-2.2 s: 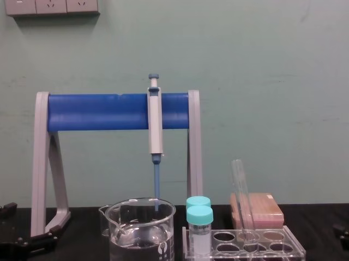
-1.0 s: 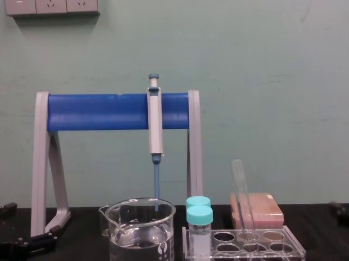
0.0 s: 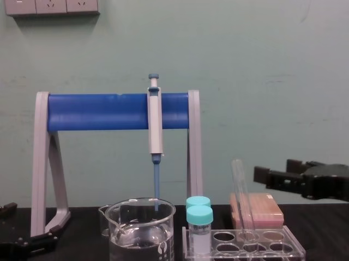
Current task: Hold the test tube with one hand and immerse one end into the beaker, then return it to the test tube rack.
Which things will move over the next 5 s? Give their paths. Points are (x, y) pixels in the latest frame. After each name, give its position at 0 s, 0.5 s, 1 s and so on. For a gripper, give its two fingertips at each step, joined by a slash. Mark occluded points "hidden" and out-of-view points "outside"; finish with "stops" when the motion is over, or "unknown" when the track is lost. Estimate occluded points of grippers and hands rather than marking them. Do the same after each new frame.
glass test tube: (245, 212) (245, 212) (245, 212) (245, 212) (245, 212) (245, 212) (245, 210) (244, 205) (245, 196) (250, 161) (256, 121)
right gripper: (257, 174)/(288, 166) (232, 191)/(262, 180) (220, 197)/(249, 185) (216, 196)/(246, 185) (217, 195)/(243, 185) (224, 193)/(238, 187) (226, 189)/(237, 185) (225, 180)/(235, 177) (226, 164)/(237, 161) (233, 128)/(245, 125) (242, 88)/(253, 85)

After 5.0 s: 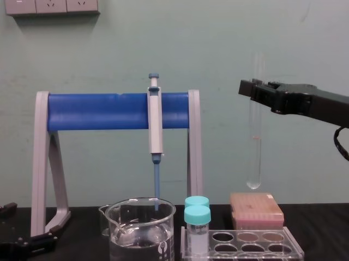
glass test tube: (256, 121) (257, 121) (258, 124) (259, 125) (256, 124) (238, 119) (174, 107) (156, 133) (140, 159) (139, 180) (140, 191)
right gripper: (242, 88)/(253, 85) (243, 86)/(254, 84) (243, 89)/(255, 86) (244, 90)/(255, 87) (241, 89)/(252, 86) (224, 84)/(235, 80) (159, 70)/(170, 67) (140, 98)/(151, 94) (123, 125)/(135, 122) (120, 147)/(131, 143) (122, 159)/(132, 154)

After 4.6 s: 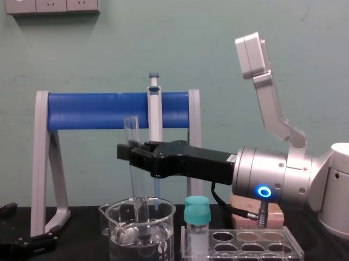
glass test tube: (139, 184) (140, 192) (141, 197) stops
right gripper: (120, 152)/(131, 147) (122, 161)/(133, 156) (123, 167)/(134, 162) (124, 167)/(135, 162) (125, 167)/(135, 162) (124, 166)/(135, 161) stops

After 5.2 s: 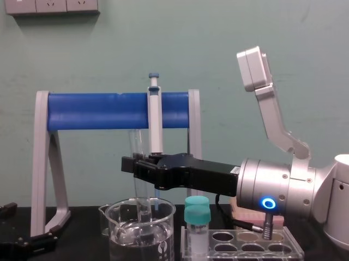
glass test tube: (142, 195) (142, 195) (142, 196) (142, 196) (143, 197) (143, 195) (144, 189) (145, 173) (148, 129) (163, 112) (214, 110)
right gripper: (124, 164)/(135, 159) (123, 165)/(134, 160) (123, 165)/(134, 160) (124, 166)/(135, 161) (125, 166)/(136, 161) (125, 165)/(136, 160) (126, 157)/(137, 152) (127, 140)/(138, 136) (131, 92)/(143, 88) (147, 76)/(159, 72) (200, 75)/(212, 72)

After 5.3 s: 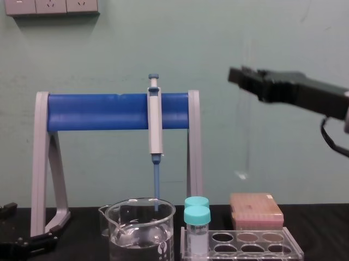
glass test tube: (245, 109) (246, 134) (246, 158) (247, 183) (246, 190) (244, 196) (244, 202) (244, 206) (244, 209) stops
right gripper: (231, 75)/(243, 72) (231, 99)/(243, 96) (230, 123)/(242, 120) (230, 147)/(242, 144) (228, 156)/(239, 153) (226, 165)/(237, 161) (225, 174)/(236, 170) (226, 182)/(236, 178) (226, 188)/(236, 184) stops

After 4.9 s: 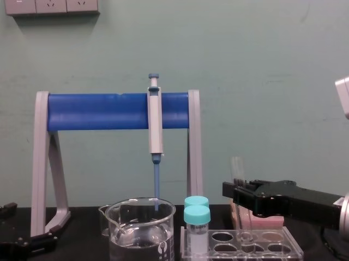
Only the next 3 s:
right gripper: (225, 189)/(236, 185) (216, 192)/(240, 182) (216, 189)/(246, 178) (264, 181)/(299, 173) (290, 188)/(328, 182) (301, 205)/(341, 199) (300, 204)/(340, 198)

